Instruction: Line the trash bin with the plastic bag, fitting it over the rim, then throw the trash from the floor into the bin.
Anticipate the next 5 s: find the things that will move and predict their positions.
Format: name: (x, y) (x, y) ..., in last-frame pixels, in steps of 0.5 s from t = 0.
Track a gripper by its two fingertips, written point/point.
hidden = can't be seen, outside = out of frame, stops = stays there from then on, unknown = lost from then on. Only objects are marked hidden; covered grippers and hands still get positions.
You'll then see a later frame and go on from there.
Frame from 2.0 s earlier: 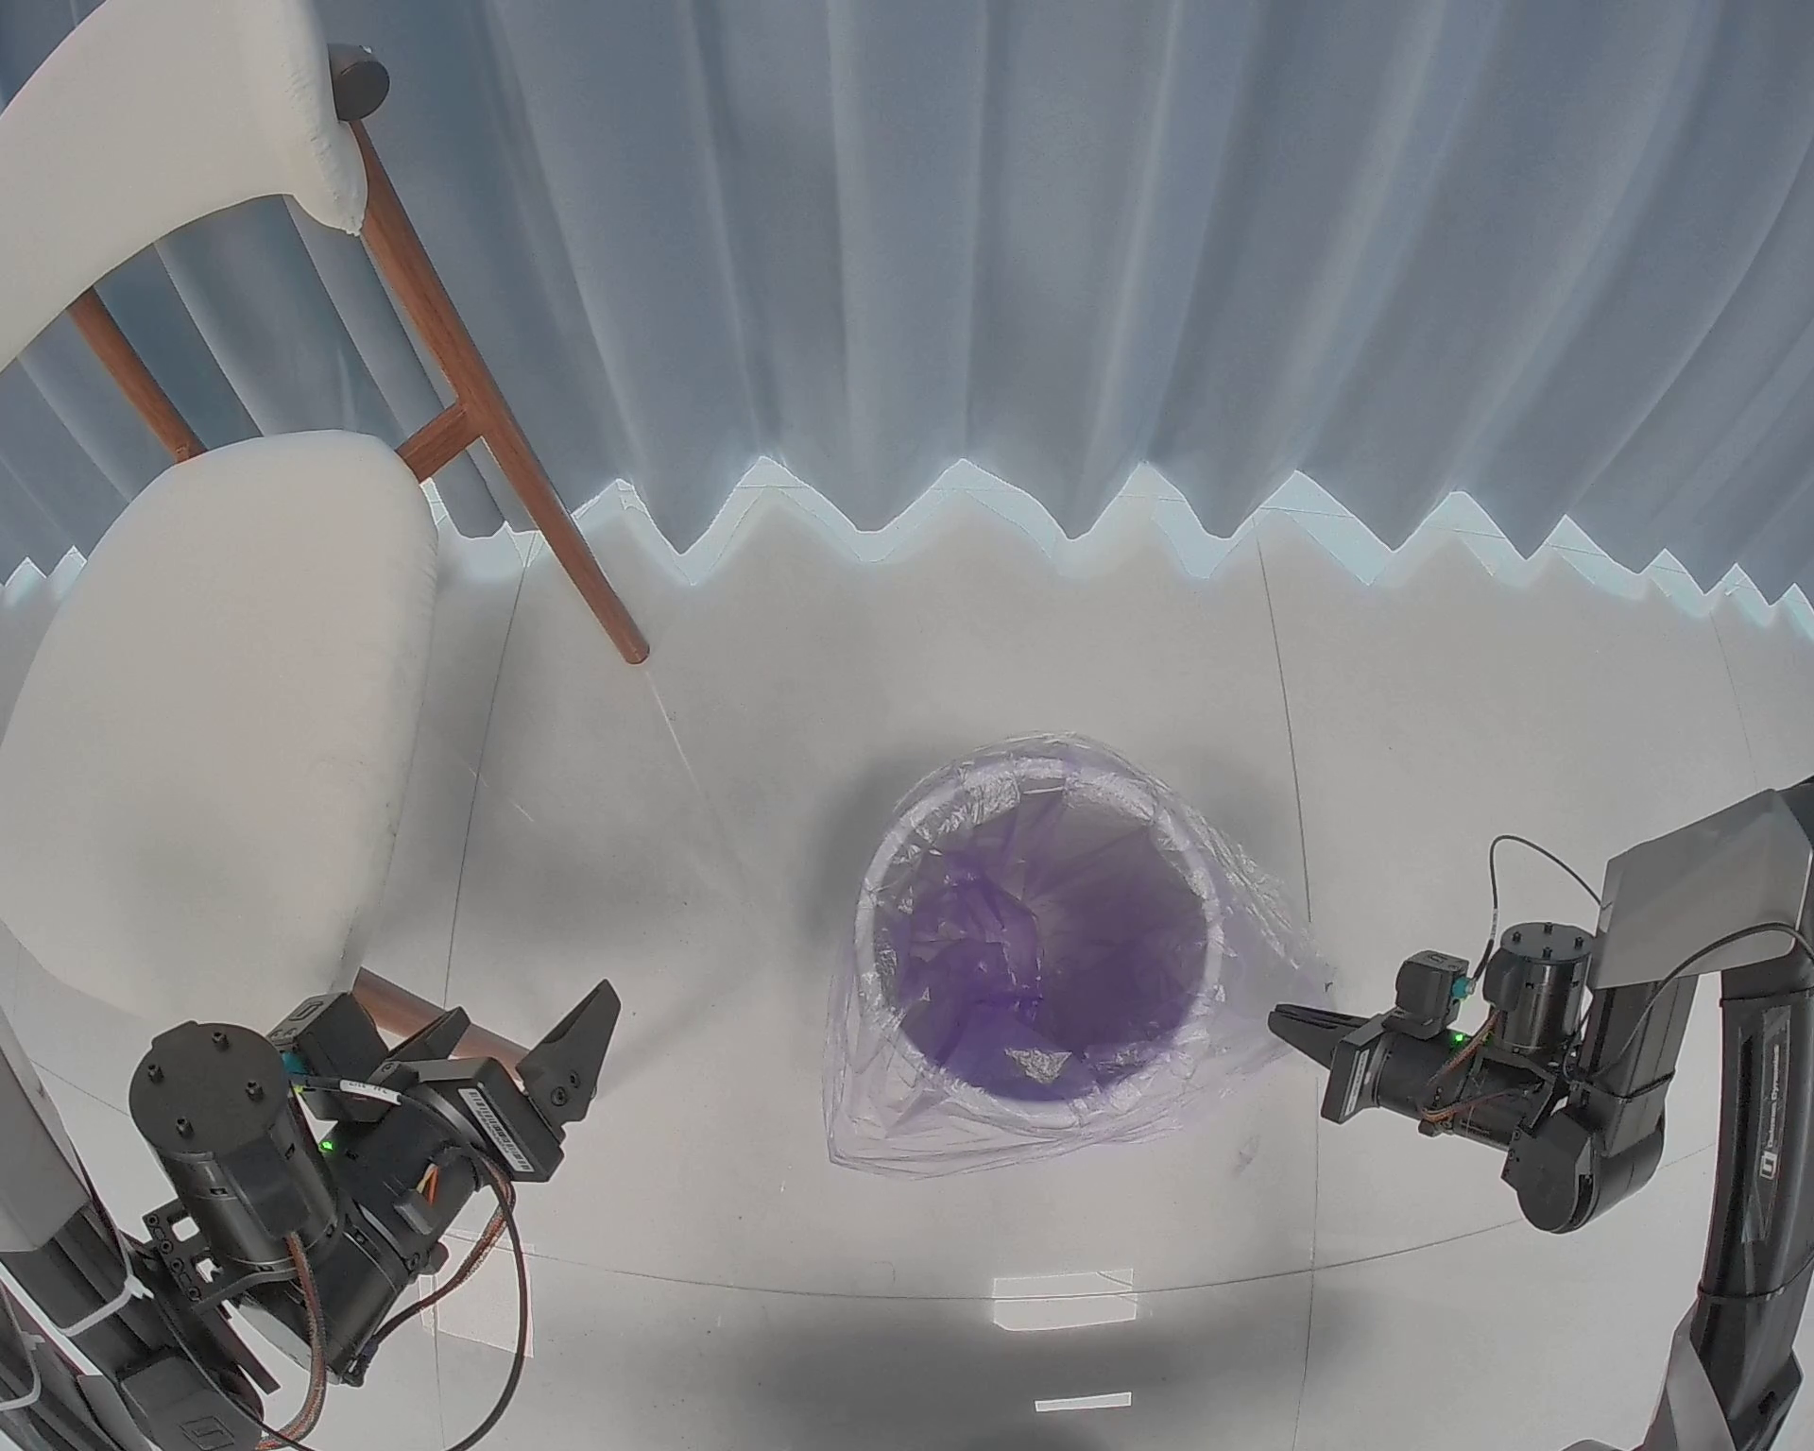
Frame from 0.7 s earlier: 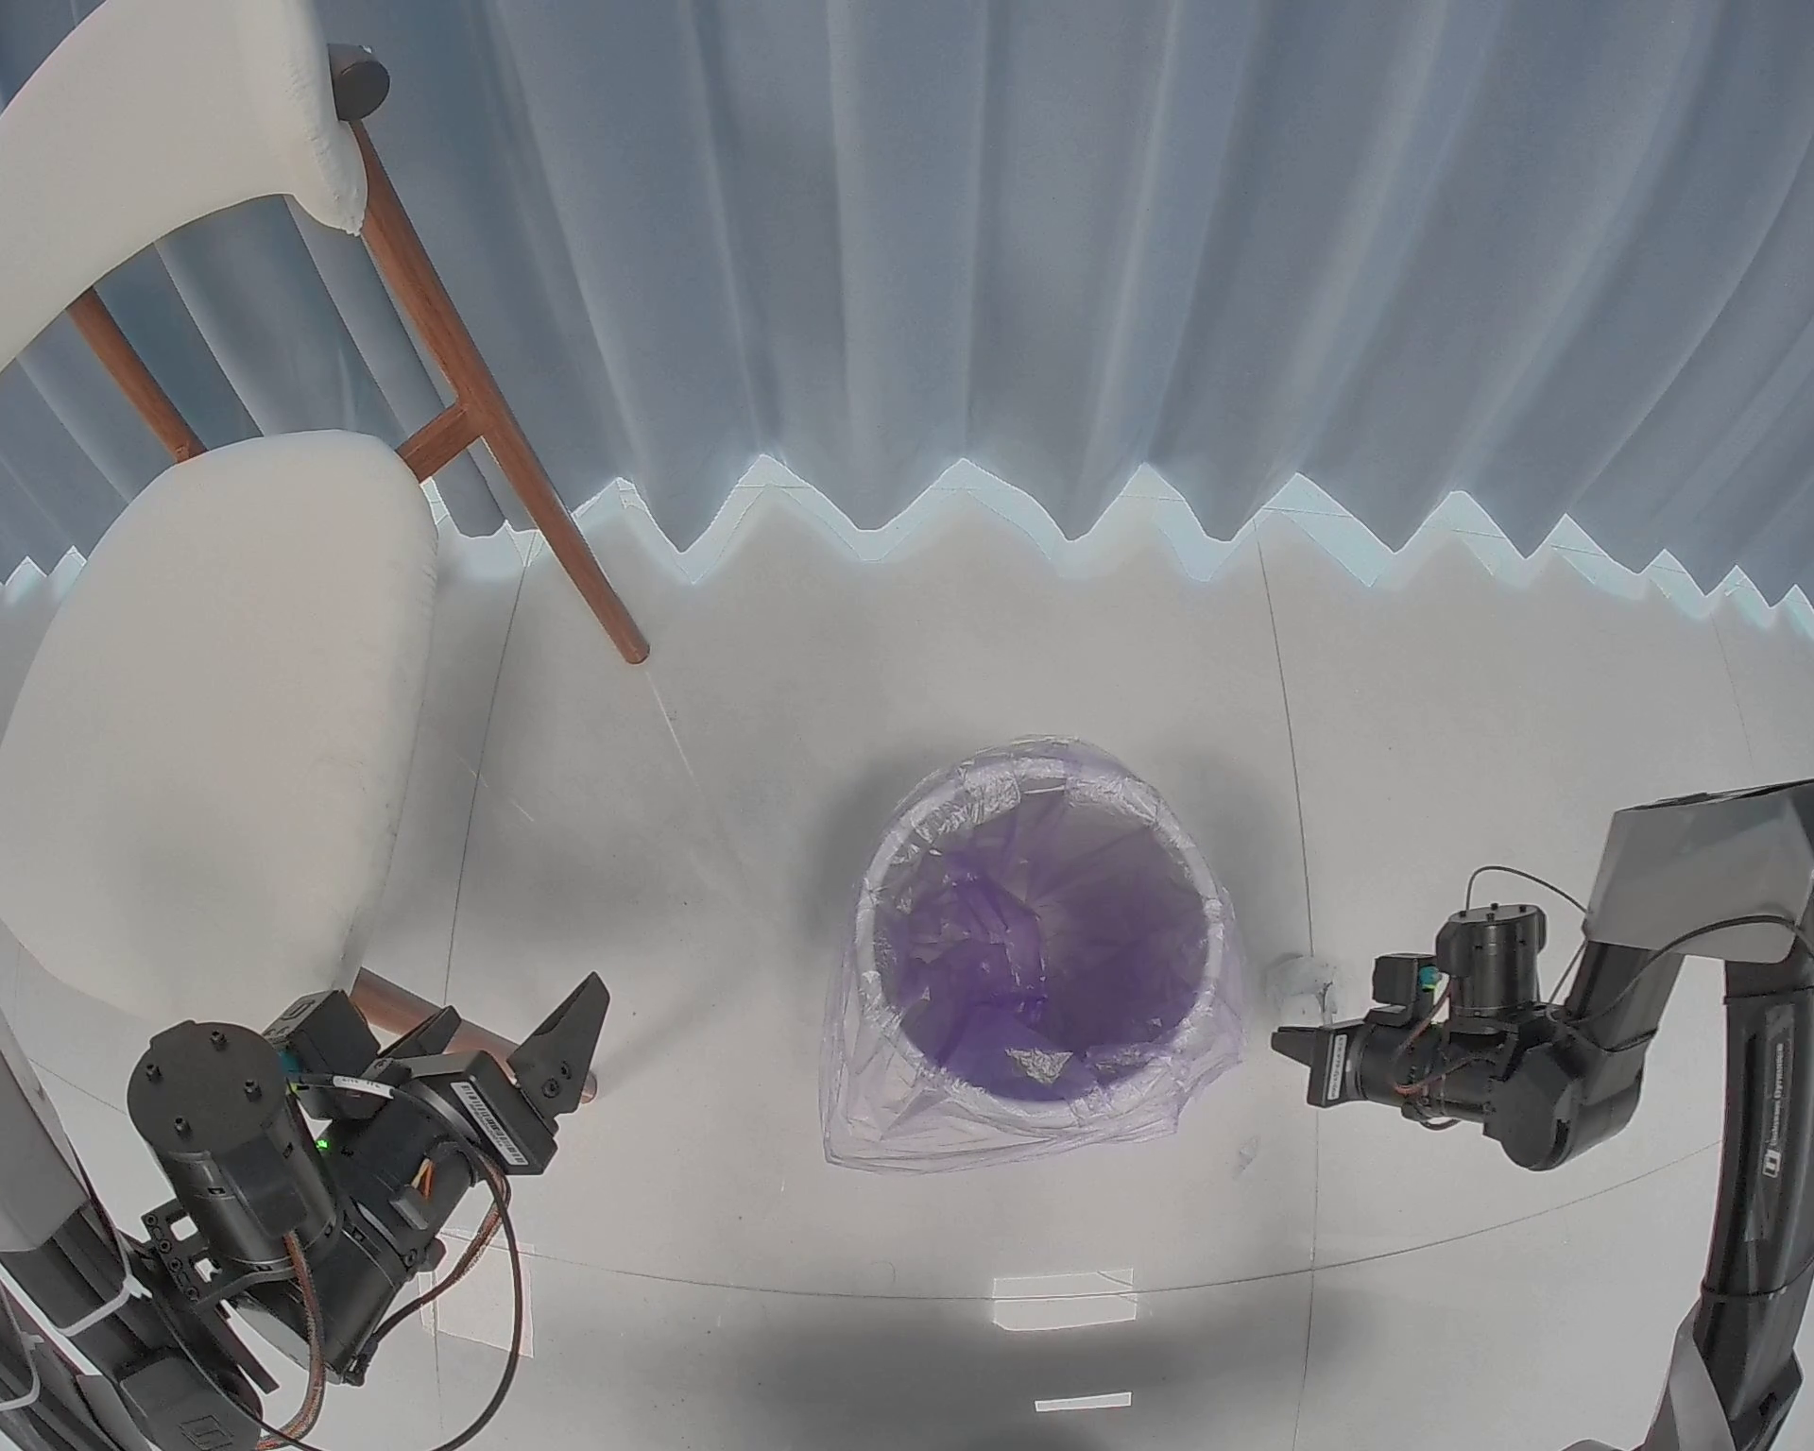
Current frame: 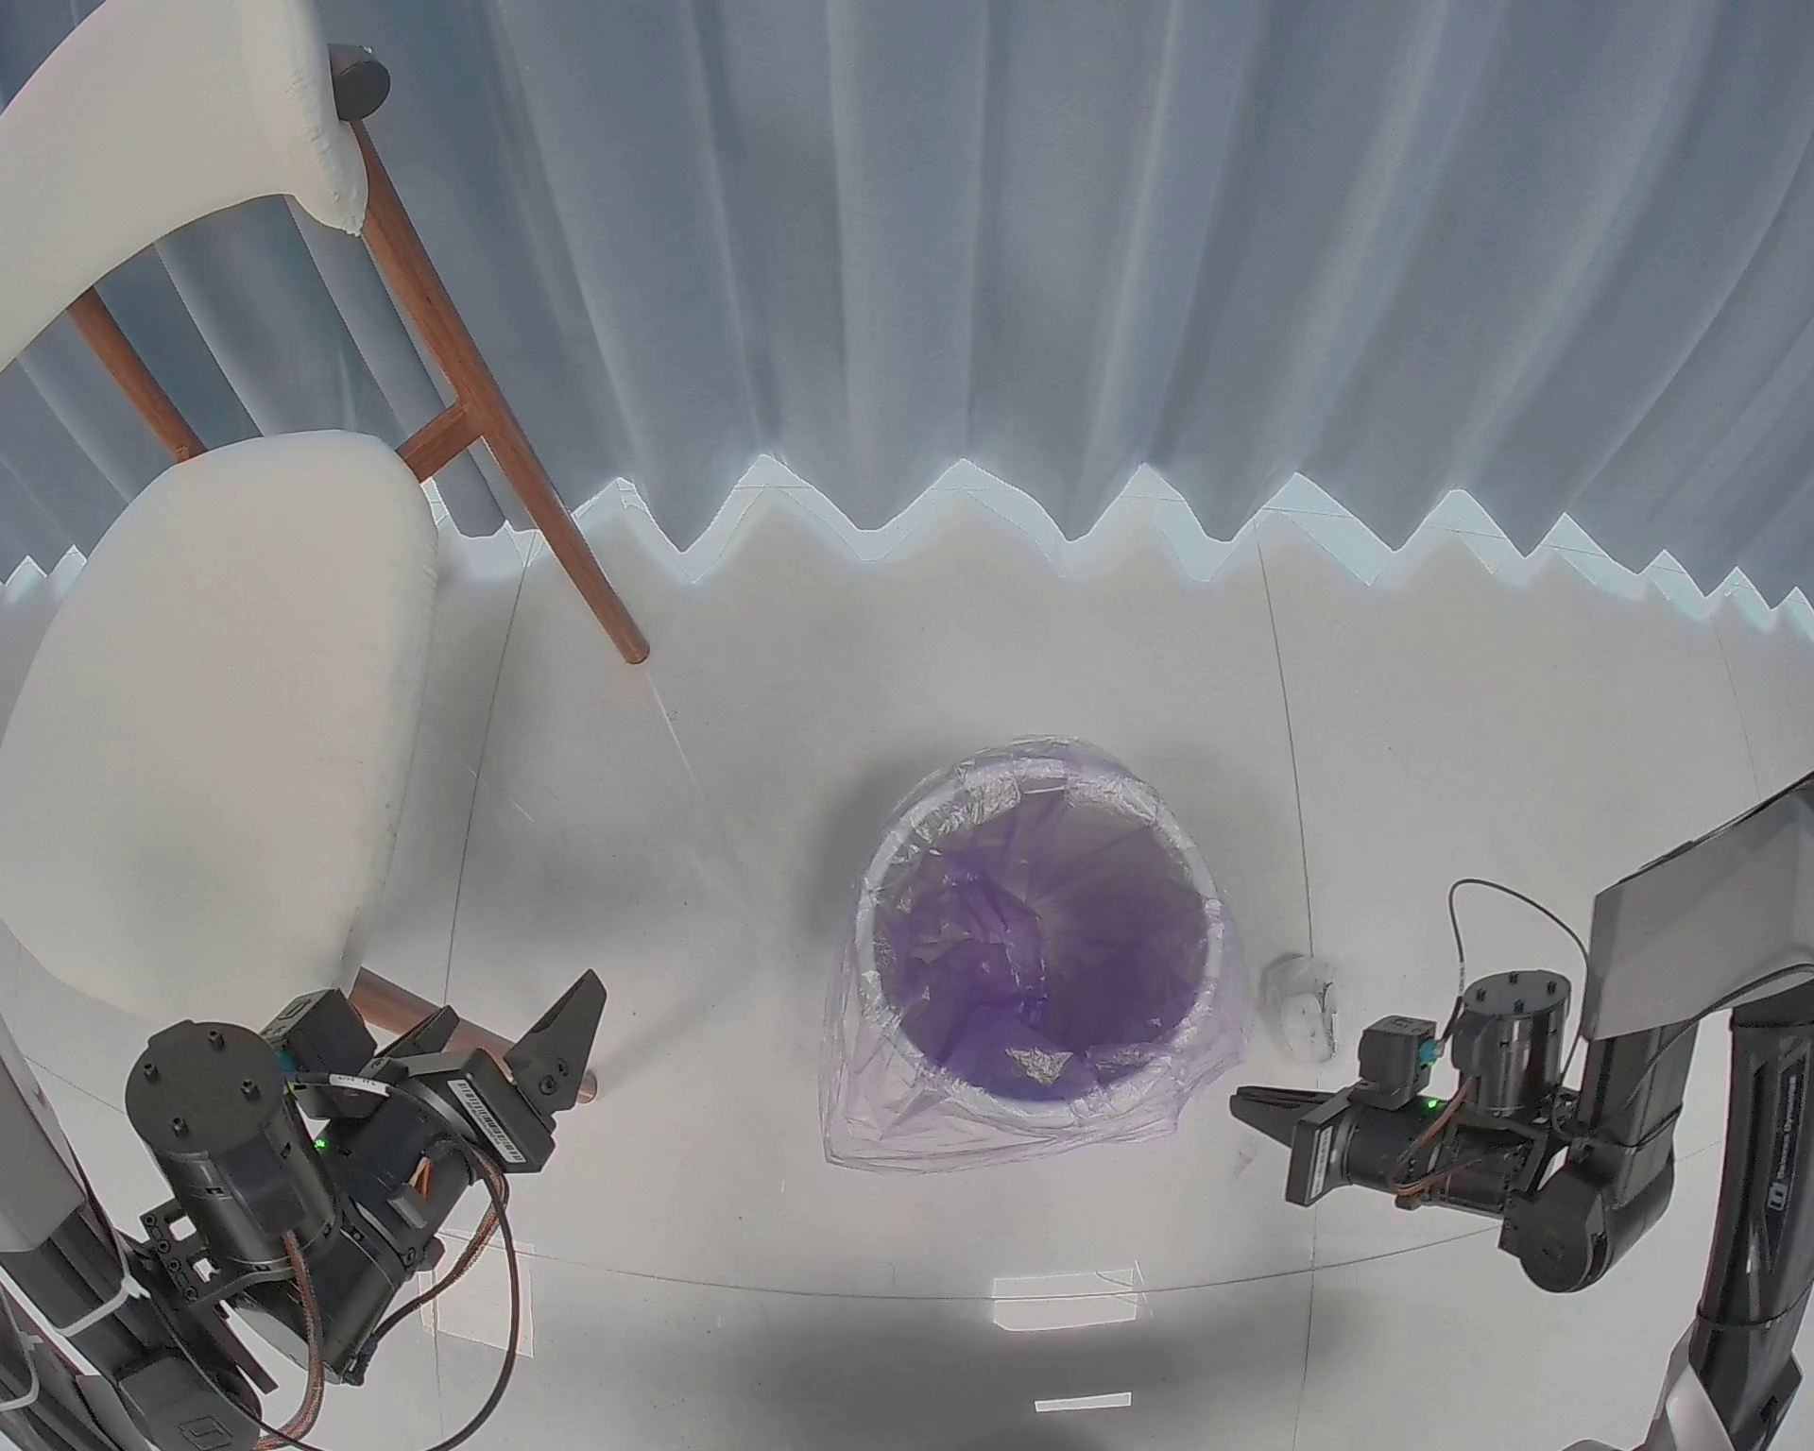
white round trash bin: (1037, 938) (1037, 938) (1032, 897) (1028, 846) (1026, 805) (1024, 803) (1020, 799) (1020, 799) (1020, 799) (1022, 823) (1026, 864)
purple plastic bag: (1032, 961) (1032, 961) (1026, 916) (1022, 864) (1020, 825) (1020, 822) (1021, 820) (1023, 822) (1025, 824) (1027, 848) (1029, 888)
crumpled white paper wad: (1298, 1006) (1298, 1006) (1296, 972) (1293, 934) (1290, 907) (1290, 907) (1290, 907) (1290, 907) (1290, 907) (1293, 925) (1298, 956)
robot's left gripper: (453, 1014)/(590, 985) (453, 1014)/(590, 984) (437, 1019)/(570, 986) (426, 1019)/(558, 982) (420, 1018)/(552, 979) (419, 1018)/(552, 979) (415, 1018)/(548, 977) (410, 1014)/(542, 972) (385, 989)/(512, 940) (328, 915)/(453, 884) (326, 848)/(450, 819)
robot's right gripper: (1241, 1107)/(1246, 1105) (1181, 1115)/(1187, 1112) (1198, 1096)/(1203, 1093) (1162, 1048)/(1168, 1046) (1126, 986)/(1131, 983) (1142, 934)/(1147, 932) (1127, 982)/(1132, 981) (1125, 987)/(1131, 986) (1202, 1027)/(1207, 1026) (1334, 927)/(1340, 927) (1259, 846)/(1283, 845)

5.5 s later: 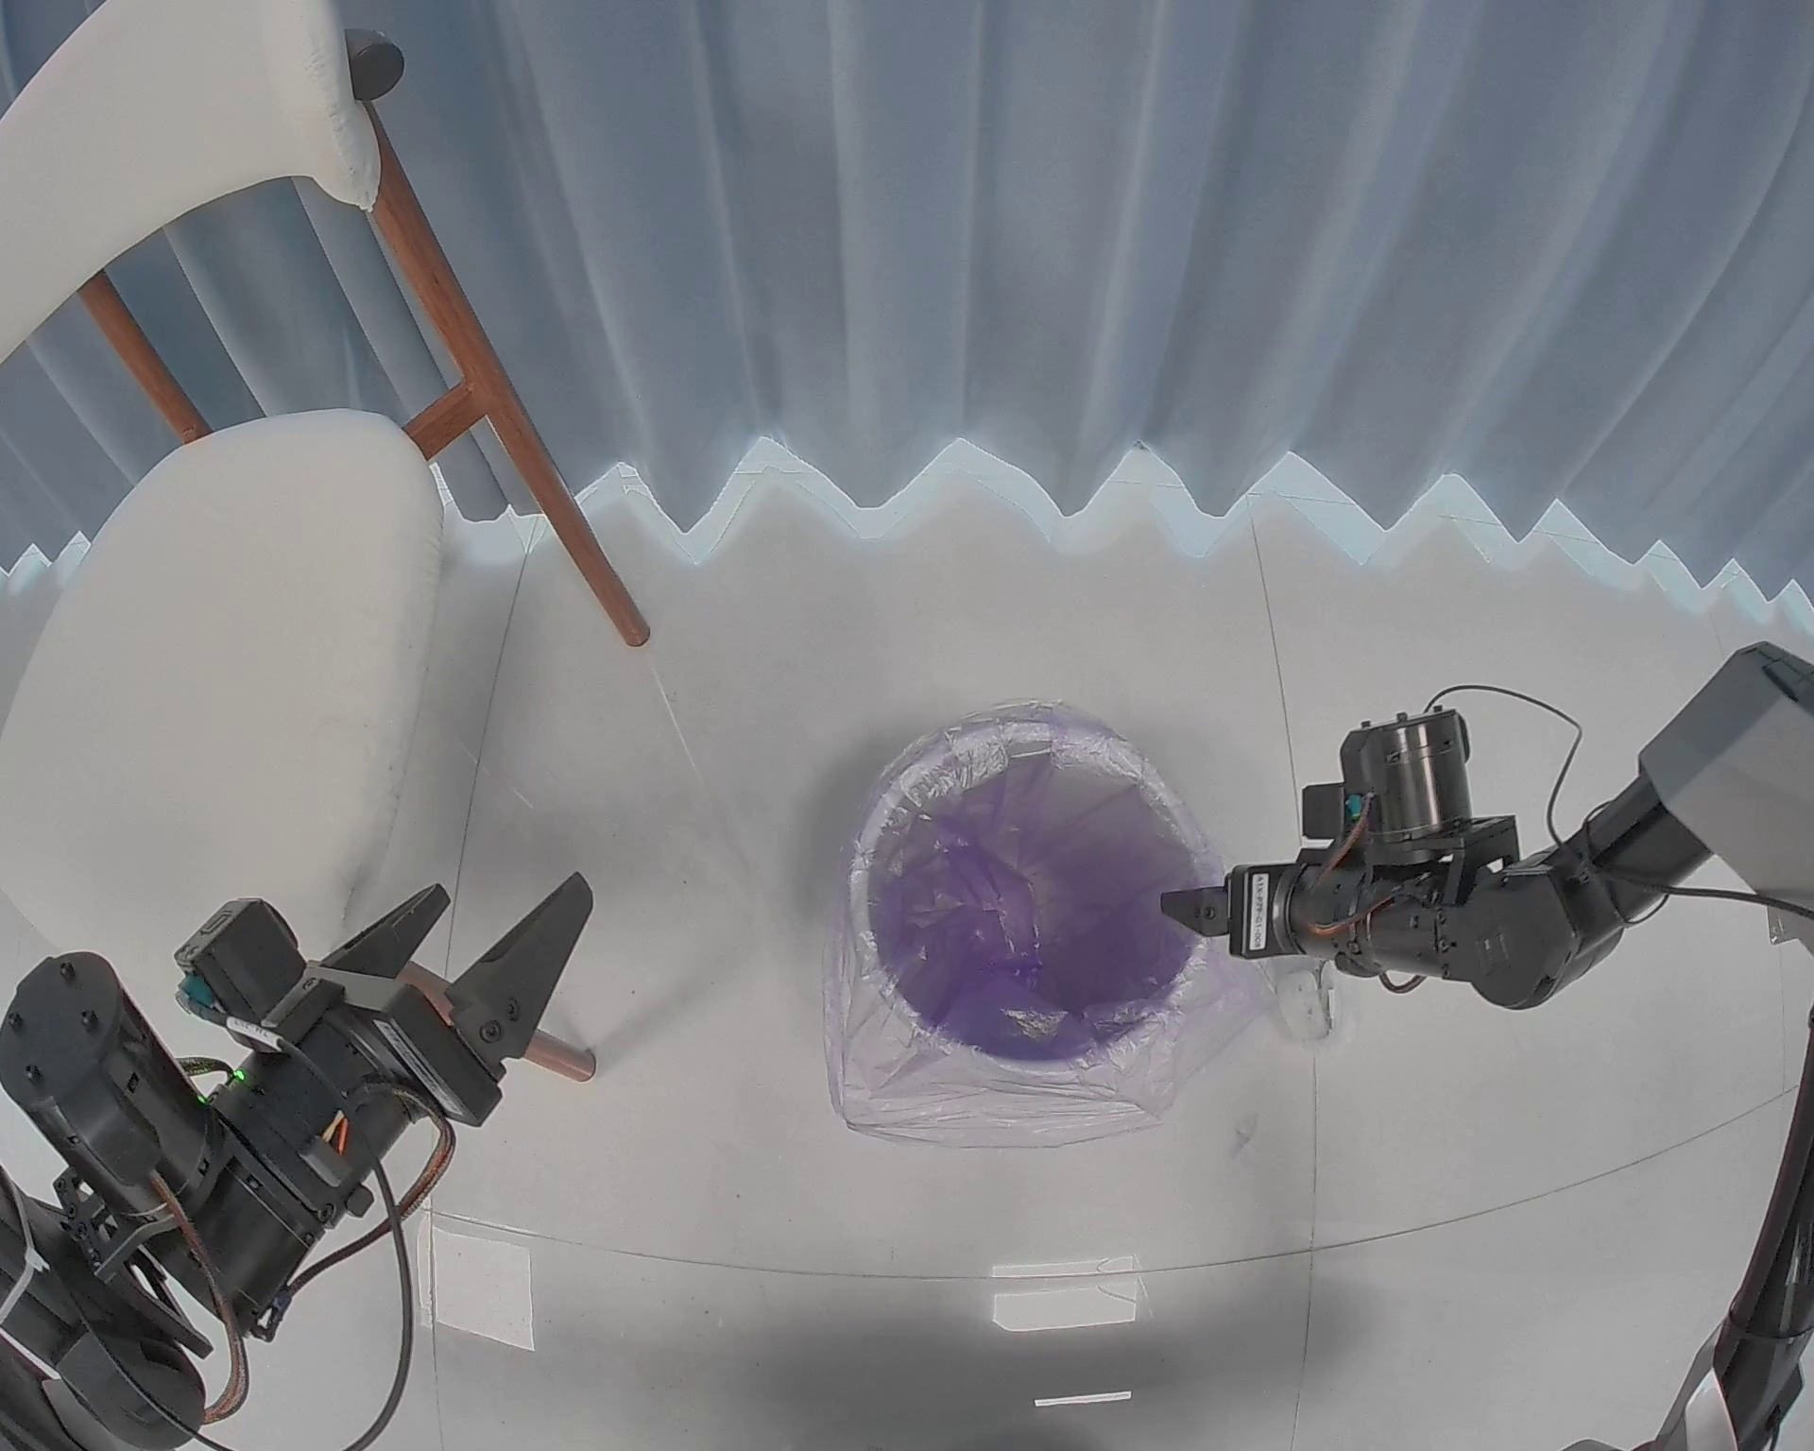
white round trash bin: (1029, 904) (1043, 923) (1084, 962) (1131, 1005) (1177, 1048) (1179, 1114) (1178, 1121) (1170, 1141) (1165, 1153) stops
purple plastic bag: (1032, 927) (1039, 941) (1089, 981) (1151, 1029) (1202, 1071) (1210, 1126) (1195, 1135) (1178, 1153) (1168, 1165) stops
robot's left gripper: (441, 893)/(575, 890) (432, 933)/(568, 934) (416, 904)/(548, 887) (473, 896)/(560, 837) (650, 1001)/(625, 954) (688, 901)/(654, 841) (787, 907)/(860, 898) (863, 991)/(953, 999) (850, 977)/(945, 968) (873, 953)/(959, 937) (923, 927)/(928, 926)
robot's right gripper: (1175, 903)/(1290, 893) (1151, 960)/(1207, 953) (1189, 912)/(1205, 911) (1313, 972)/(1325, 972) (1364, 1000)/(1372, 1000) (1381, 1063)/(1387, 1061) (1368, 1059)/(1377, 1056) (1341, 1078)/(1350, 1074) (1339, 1080)/(1349, 1076) stops

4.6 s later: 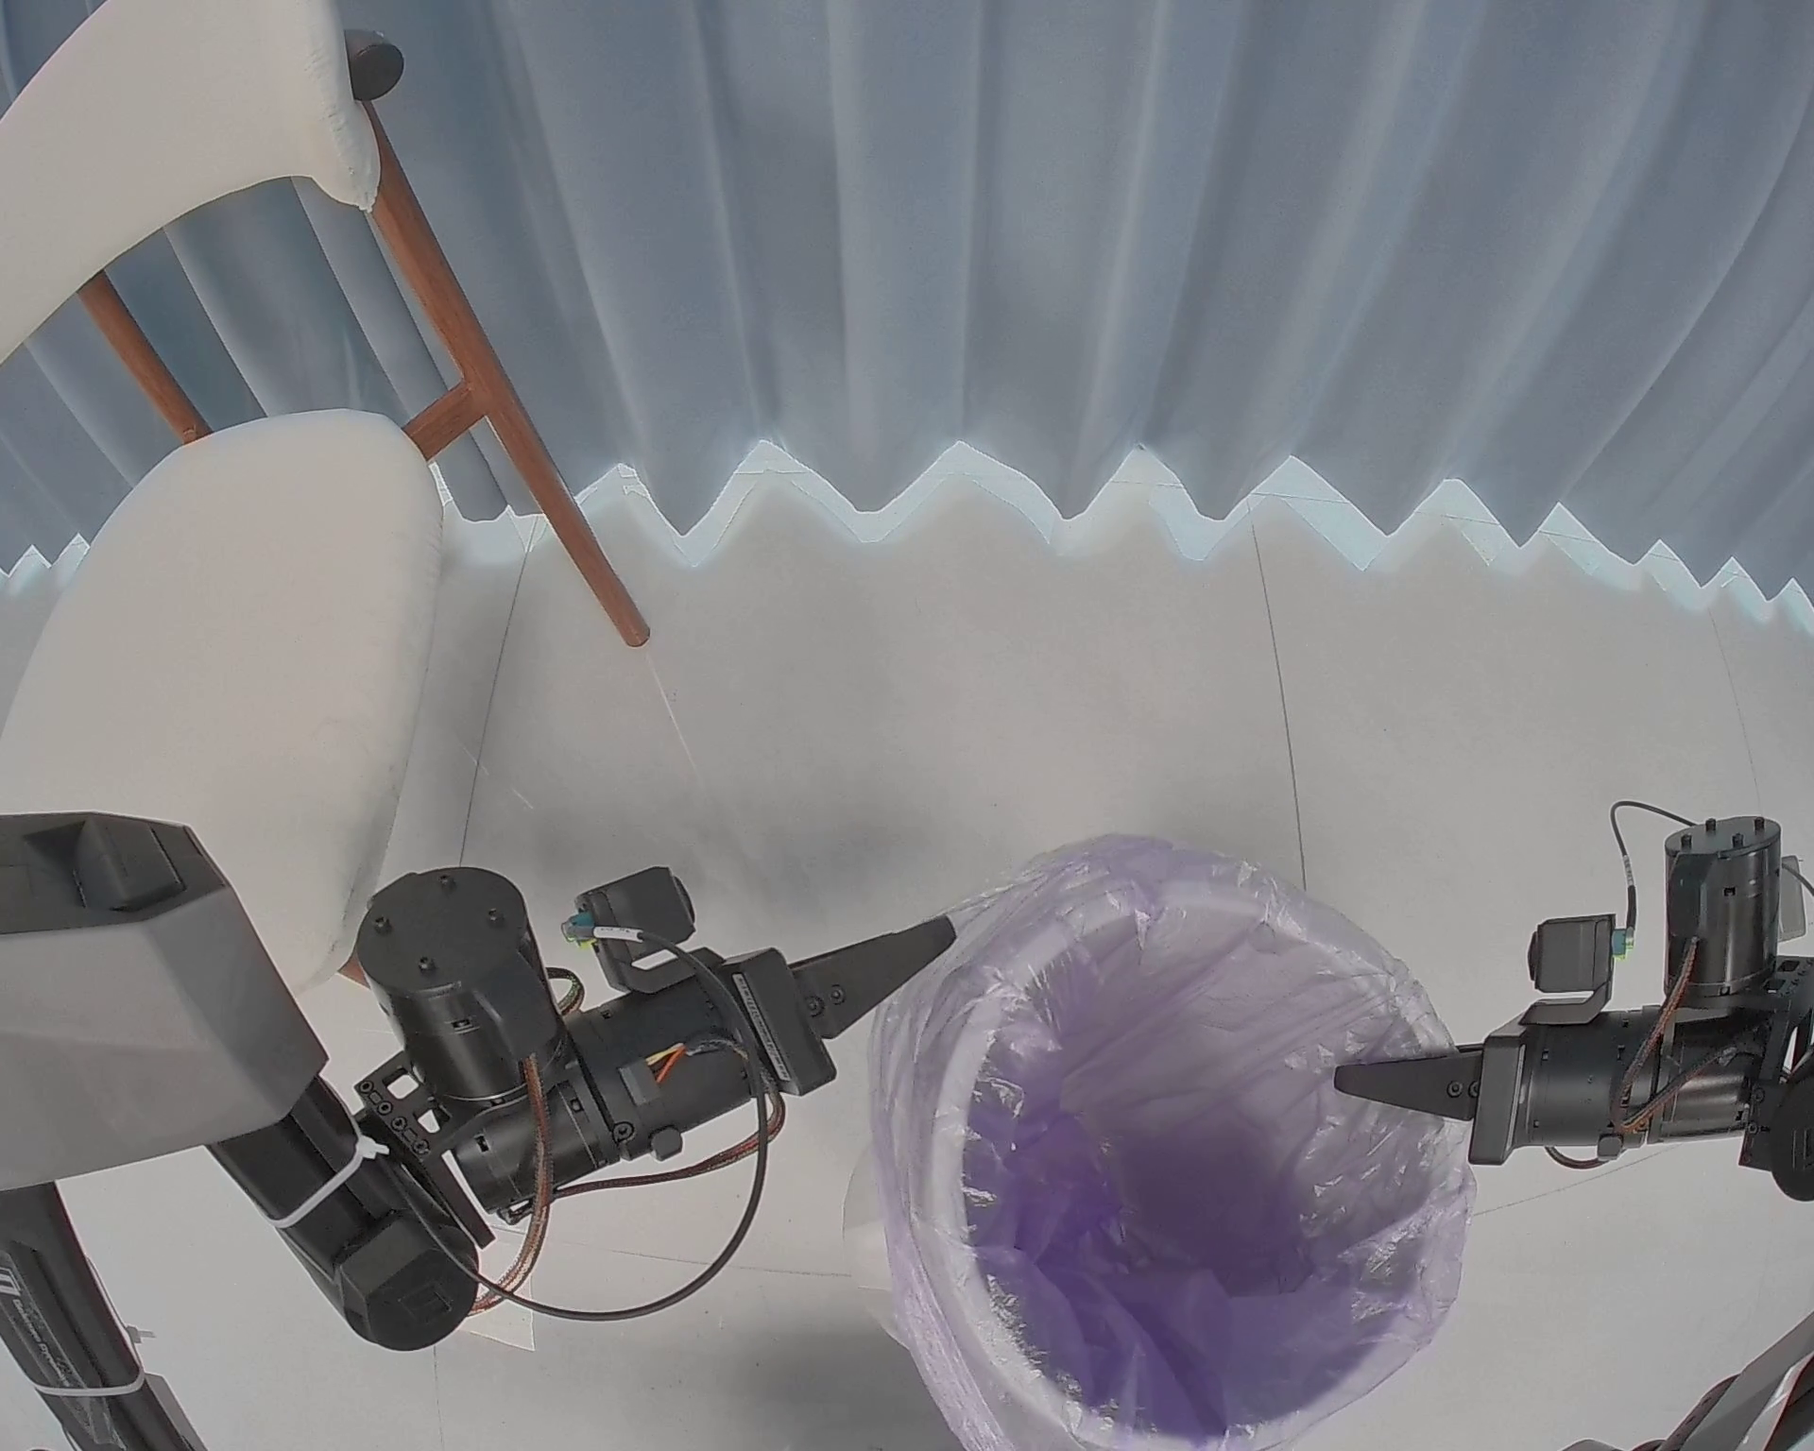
white round trash bin: (1168, 1159) (1165, 1162) (1137, 1186) (1150, 1149) (1178, 1075) (1167, 991) (1088, 957) (1044, 965) (1017, 969) stops
purple plastic bag: (1171, 1170) (1168, 1170) (1154, 1187) (1147, 1151) (1165, 1072) (1160, 988) (1088, 954) (1046, 964) (1021, 970) stops
robot's left gripper: (892, 940)/(943, 929) (923, 929)/(928, 928) (891, 919)/(895, 918) (865, 945)/(870, 944) (698, 1002)/(797, 965) (632, 952)/(719, 911) (542, 910)/(620, 866) (437, 931)/(491, 890) (410, 924)/(462, 877) (367, 897)/(411, 843) (340, 894)/(373, 838)
robot's right gripper: (1345, 1083)/(1355, 1078) (1343, 1087)/(1353, 1082) (1354, 1095)/(1359, 1089) (1358, 1056)/(1364, 1052) (1372, 994)/(1380, 993) (1345, 938)/(1358, 937) (1232, 905)/(1246, 904) (1159, 926)/(1173, 925) (1142, 920)/(1156, 919) (1126, 942)/(1227, 936) (1270, 915)/(1372, 912)

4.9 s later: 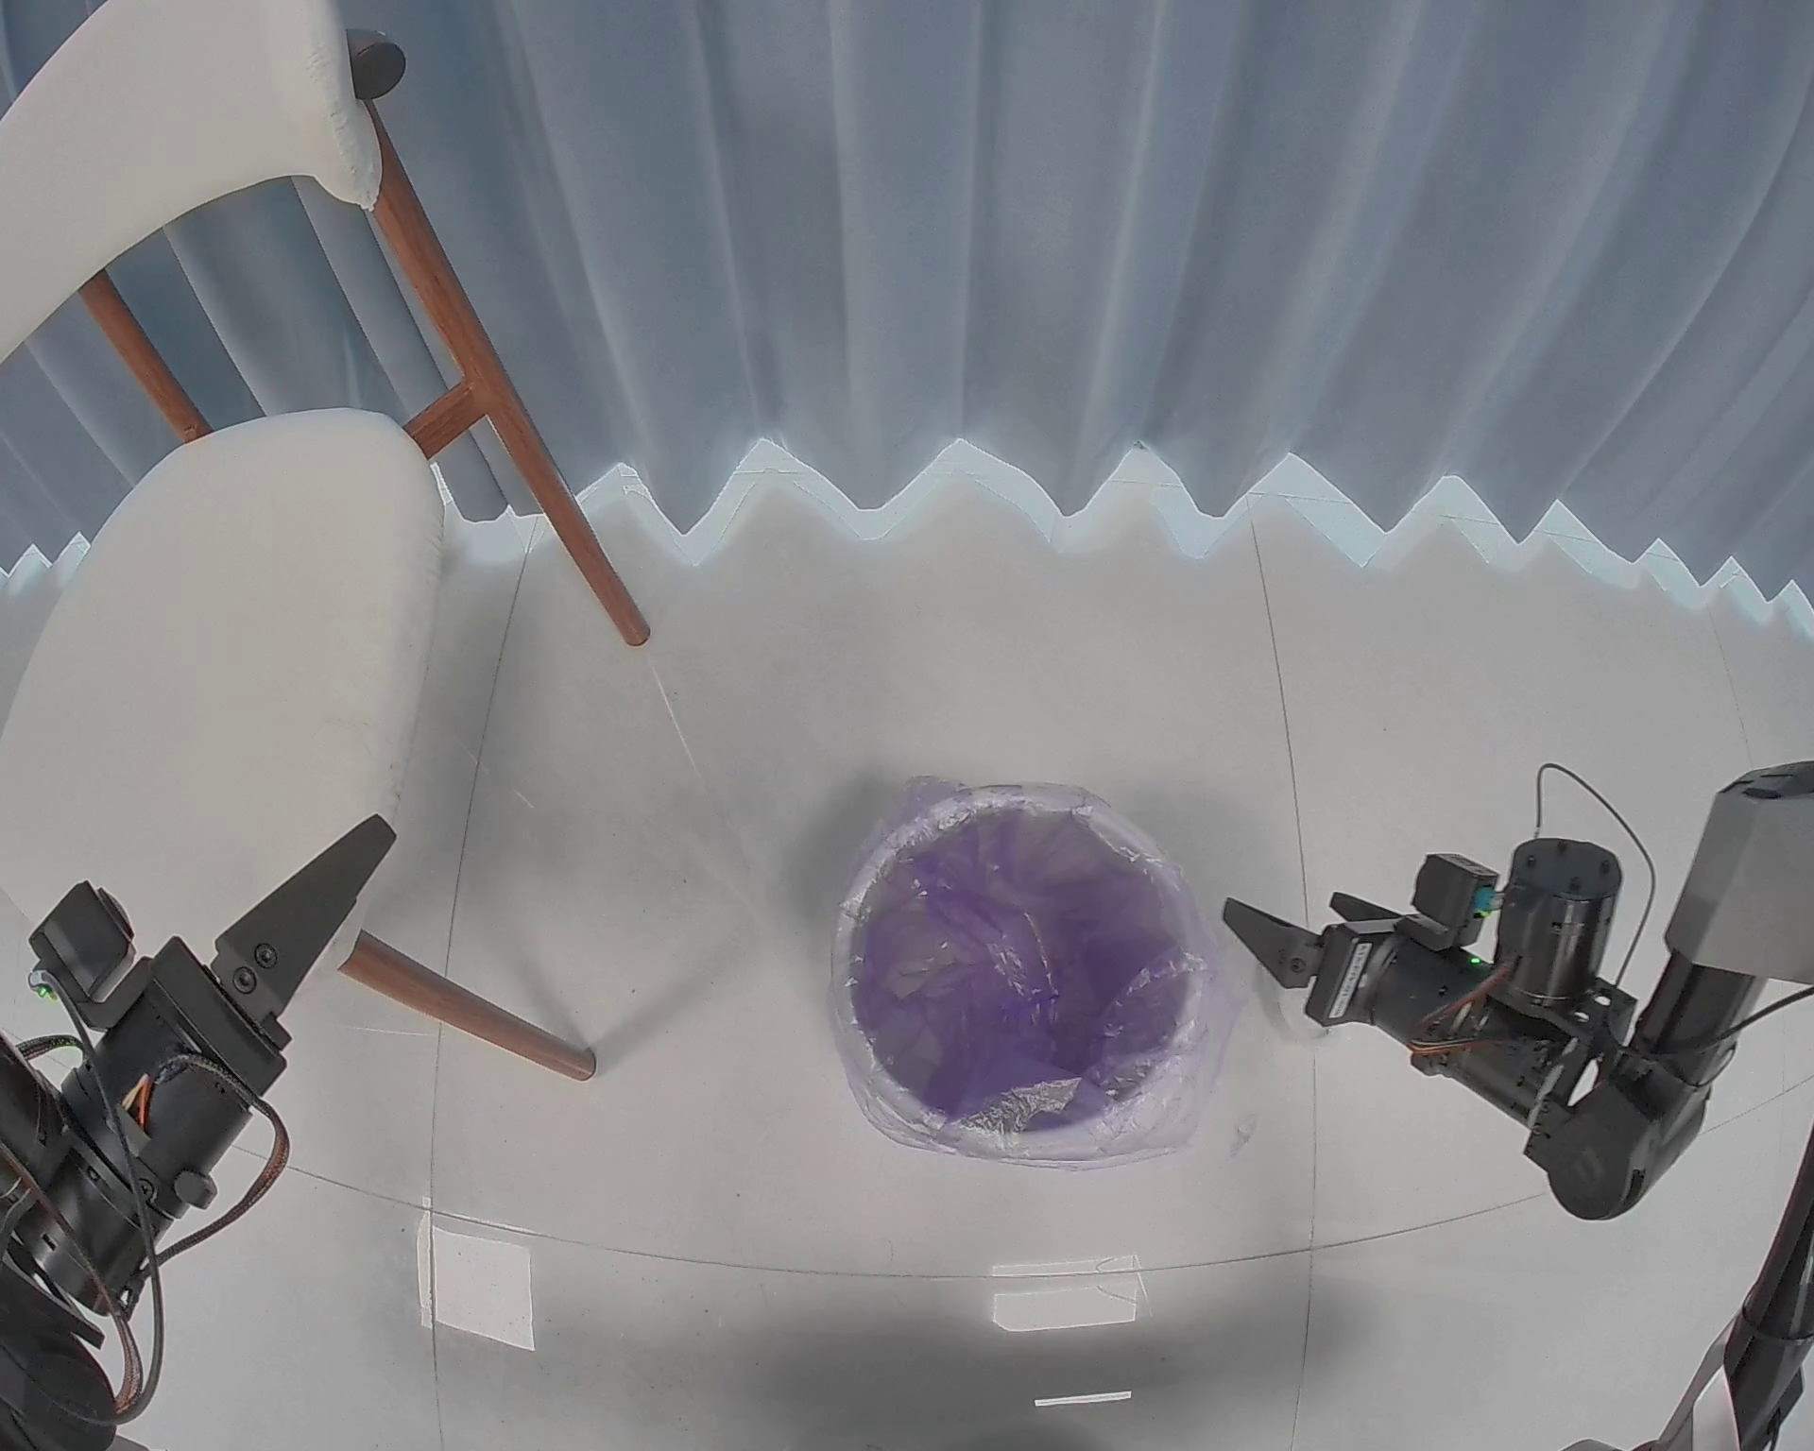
crumpled white paper wad: (1304, 986) (1304, 986) (1304, 986) (1304, 986) (1304, 986) (1304, 986) (1305, 983) (1331, 966) (1418, 925) (1380, 886) (1168, 1006)
robot's left gripper: (342, 890)/(377, 834) (338, 906)/(372, 851) (341, 914)/(379, 861) (344, 920)/(385, 868) (334, 920)/(375, 864) (329, 922)/(372, 864) (324, 936)/(372, 875) (274, 937)/(314, 865) (235, 949)/(273, 869) (221, 949)/(255, 868) (221, 946)/(255, 866)
robot's right gripper: (1231, 915)/(1334, 911) (1360, 885)/(1462, 873) (1299, 944)/(1397, 922) (1271, 1017)/(1363, 993) (1262, 998)/(1352, 976) (1267, 1000)/(1360, 980) (1312, 988)/(1319, 987) (1341, 970)/(1348, 969) (1465, 930)/(1472, 930) (1427, 903)/(1434, 901) (1226, 1043)/(1234, 1037)

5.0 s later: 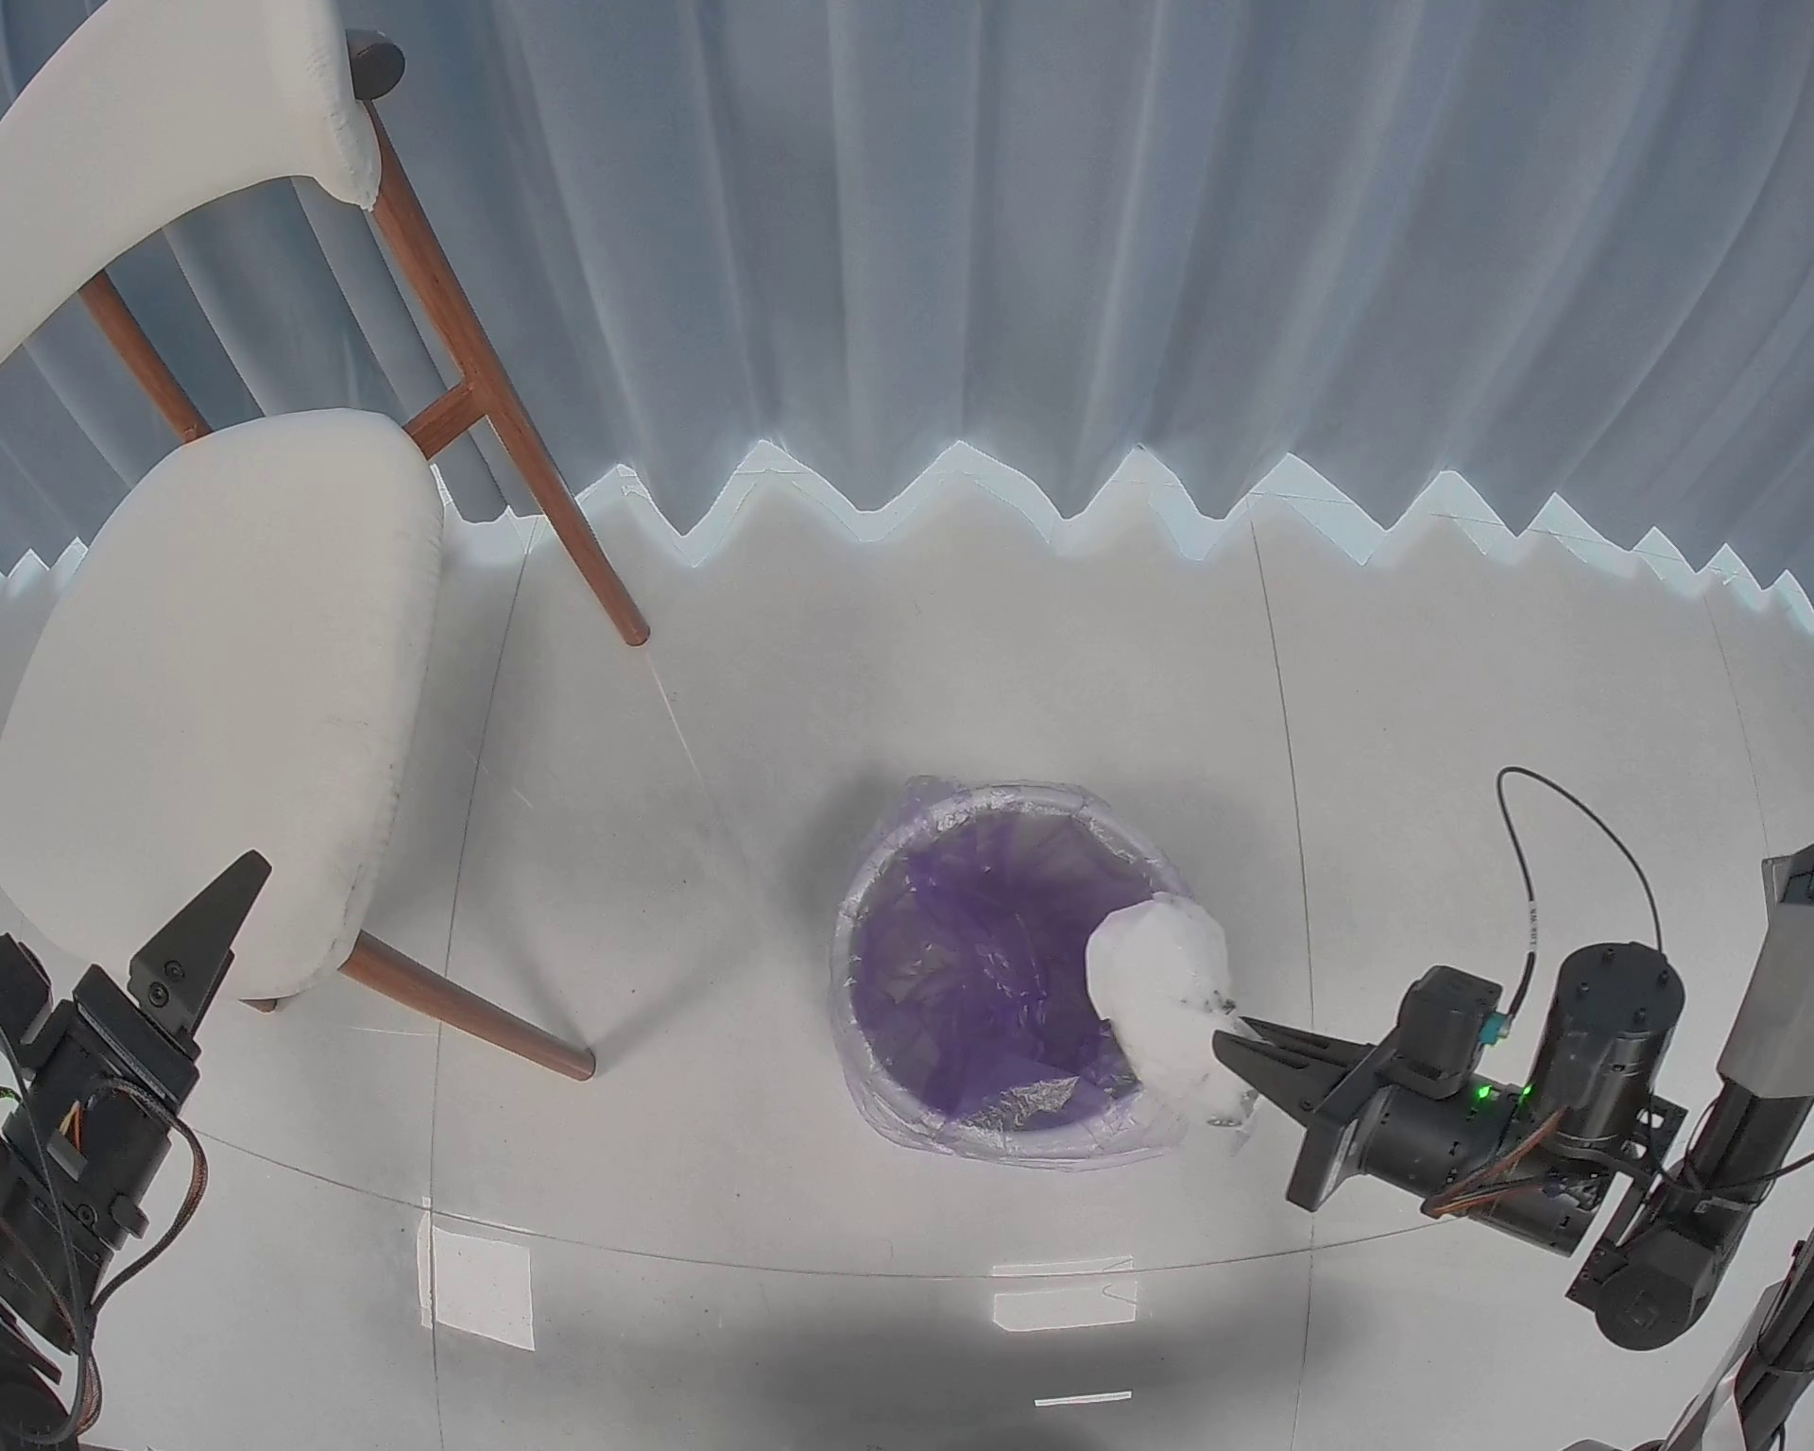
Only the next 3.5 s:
crumpled white paper wad: (1168, 1006) (1043, 949) (1023, 949) (961, 1006) stops
robot's left gripper: (221, 946)/(255, 866) (221, 949)/(257, 869) (214, 949)/(249, 867) (195, 934)/(235, 856) (104, 926)/(163, 882) (102, 1093)/(194, 1123) (75, 1207)/(204, 1265) (74, 1212)/(201, 1276)
robot's right gripper: (1226, 1043)/(1234, 1037) (1091, 990)/(1099, 984) (1059, 982)/(1076, 973) (1083, 926)/(1203, 880) (1536, 719)/(1629, 715) (1709, 951)/(1790, 920) (1690, 1218)/(1786, 1157) (1713, 1209)/(1808, 1151)

